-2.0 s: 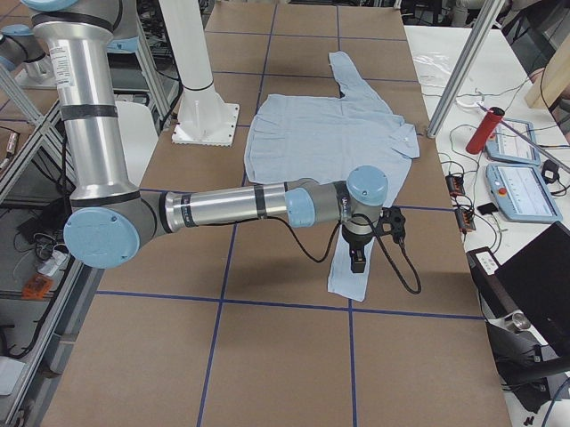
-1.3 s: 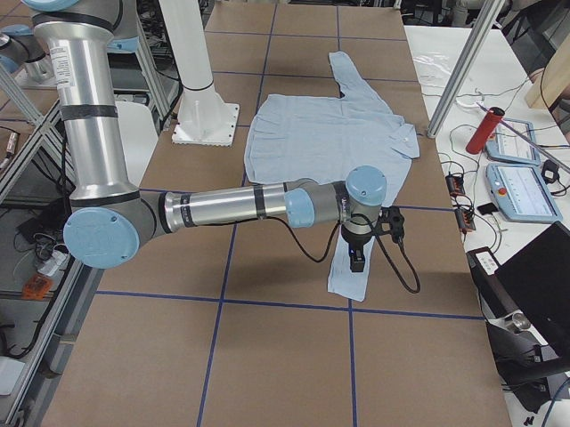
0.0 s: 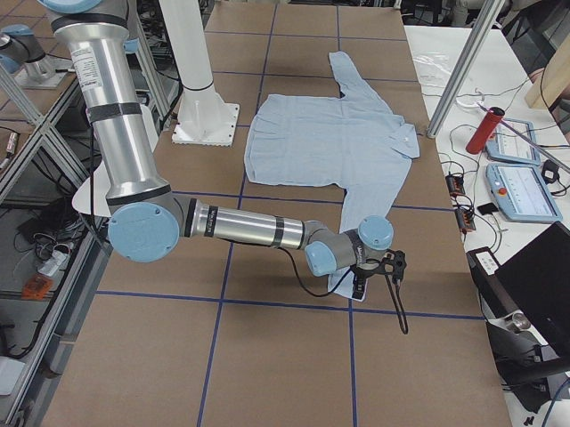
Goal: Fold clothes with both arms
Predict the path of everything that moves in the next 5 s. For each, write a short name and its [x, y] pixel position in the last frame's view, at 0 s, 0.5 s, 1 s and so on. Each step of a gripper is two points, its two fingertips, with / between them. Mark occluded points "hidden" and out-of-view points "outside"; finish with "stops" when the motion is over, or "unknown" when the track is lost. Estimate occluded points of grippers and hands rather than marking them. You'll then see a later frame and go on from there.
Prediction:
light blue shirt: [337, 149] [337, 149] [337, 149] [337, 149] [337, 149] [337, 149] [336, 147] [334, 144] [333, 140] stops
robot's left gripper: outside outside outside outside outside outside outside outside outside outside [344, 0]/[339, 7]
robot's right gripper: [359, 268]/[356, 293] [362, 274]/[358, 297] [362, 277]/[358, 299] [359, 280]/[355, 302] [356, 284]/[352, 301] [354, 292]/[353, 293] [359, 268]/[359, 268] [372, 202]/[371, 202] [379, 138]/[379, 138] [377, 106]/[377, 107] [372, 101]/[372, 102]

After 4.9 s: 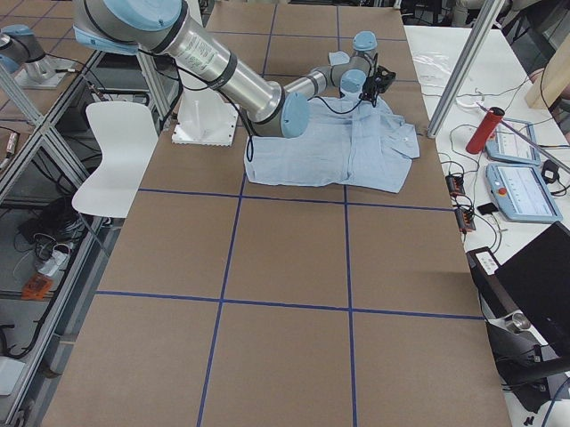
robot's left gripper: outside/[339, 4] [343, 19]/[340, 26] [342, 44]/[340, 51] [342, 49]/[340, 55] [341, 52]/[340, 56] [342, 54]/[342, 54] [355, 54]/[355, 54] [360, 71]/[360, 71] [370, 103]/[370, 103] [371, 120]/[371, 120] [359, 133]/[359, 133]
robot's right gripper: [373, 101]/[372, 102] [373, 85]/[363, 96] [373, 81]/[361, 96] [374, 89]/[362, 105] [375, 92]/[362, 108] [375, 94]/[362, 110] [381, 117]/[370, 135] [382, 149]/[373, 169] [376, 169]/[369, 189] [373, 176]/[366, 197] [364, 187]/[357, 208]

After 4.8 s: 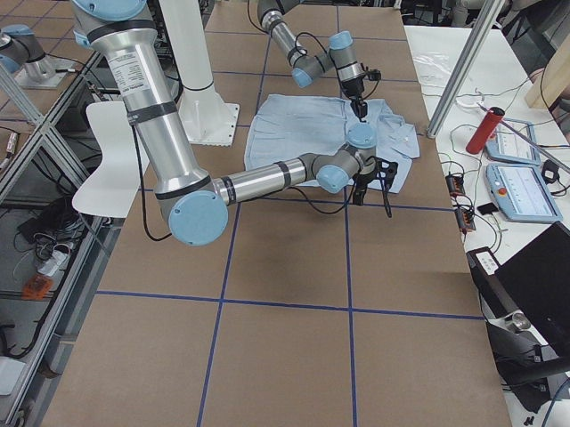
robot's left gripper: [365, 127]/[365, 127] [353, 136]/[355, 136] [336, 115]/[342, 114] [326, 90]/[332, 89] [322, 81]/[327, 81] [321, 77]/[326, 75] [321, 77]/[327, 75] [321, 76]/[326, 74] [320, 76]/[326, 73] [302, 79]/[308, 80] [273, 82]/[277, 88]
robot's right gripper: [368, 183]/[360, 204] [363, 185]/[355, 206] [342, 162]/[332, 181] [299, 149]/[286, 165] [276, 163]/[261, 177] [266, 171]/[251, 183] [260, 176]/[247, 186] [258, 177]/[247, 185] [253, 181]/[252, 182] [253, 178]/[253, 178] [253, 177]/[253, 177]

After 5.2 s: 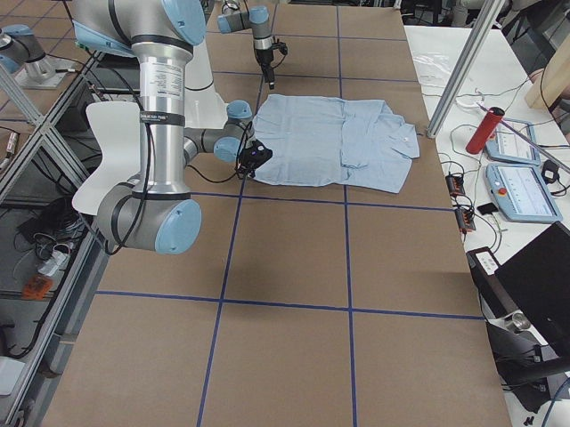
robot's left gripper: [268, 84]/[273, 90] [265, 88]/[269, 95] [266, 93]/[269, 99] [268, 95]/[270, 99] [270, 96]/[271, 98] [271, 95]/[271, 95] [264, 88]/[264, 88] [251, 82]/[251, 82] [253, 77]/[253, 77] [286, 67]/[286, 67] [317, 68]/[317, 68]
robot's right gripper: [253, 177]/[253, 177] [253, 177]/[253, 177] [253, 177]/[253, 177] [253, 177]/[253, 177] [253, 177]/[253, 177] [253, 177]/[253, 177] [251, 172]/[251, 172] [241, 167]/[241, 167] [246, 161]/[246, 161] [275, 154]/[275, 154] [311, 157]/[311, 157]

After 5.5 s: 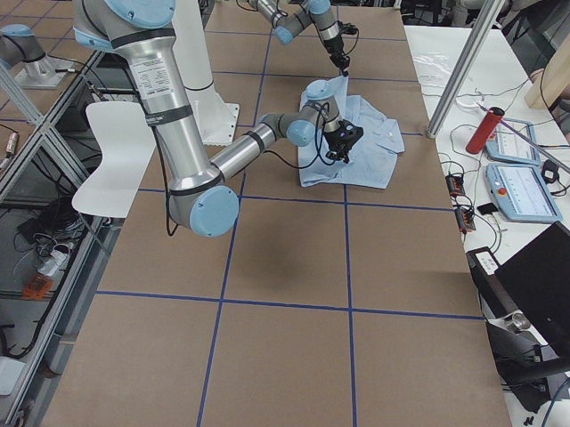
robot's left gripper: [345, 76]/[345, 76] [366, 84]/[366, 84] [371, 90]/[371, 90] [371, 91]/[371, 91] [368, 89]/[371, 90] [366, 86]/[370, 88] [366, 86]/[370, 88] [366, 86]/[370, 88] [366, 86]/[370, 88] [366, 86]/[370, 87] [351, 80]/[354, 80]
robot's right gripper: [345, 162]/[345, 162] [371, 168]/[371, 168] [384, 175]/[384, 175] [385, 177]/[385, 177] [386, 171]/[380, 177] [359, 162]/[344, 177] [339, 173]/[323, 186] [333, 176]/[319, 188] [328, 181]/[322, 185] [322, 178]/[322, 178] [303, 172]/[303, 172]

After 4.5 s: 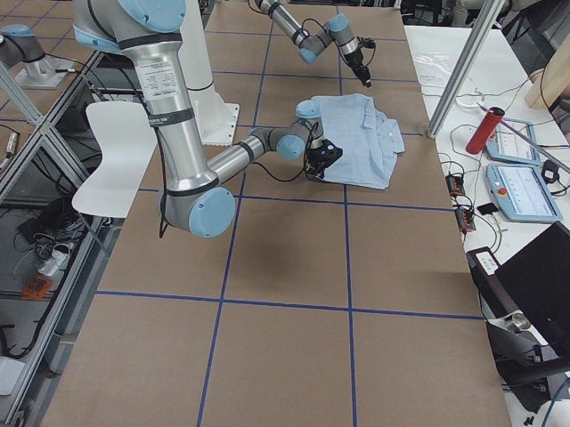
light blue shirt: [355, 141] [339, 144] [322, 148] [305, 150] [286, 151] [282, 151] [282, 151] [287, 149] [297, 144] [307, 141] [317, 137]
robot's left gripper: [366, 86]/[370, 87] [351, 80]/[354, 80] [323, 80]/[327, 80] [314, 85]/[318, 84] [305, 91]/[312, 93] [295, 100]/[303, 105] [297, 104]/[303, 108] [303, 108]/[304, 108] [326, 98]/[326, 98] [360, 107]/[360, 107] [377, 107]/[377, 107]
robot's right gripper: [322, 178]/[322, 178] [303, 172]/[303, 172] [271, 160]/[271, 160] [228, 147]/[228, 147] [214, 142]/[208, 147] [238, 134]/[223, 148] [244, 139]/[229, 152] [245, 139]/[230, 153] [247, 140]/[232, 153] [266, 140]/[250, 153] [291, 133]/[277, 147]

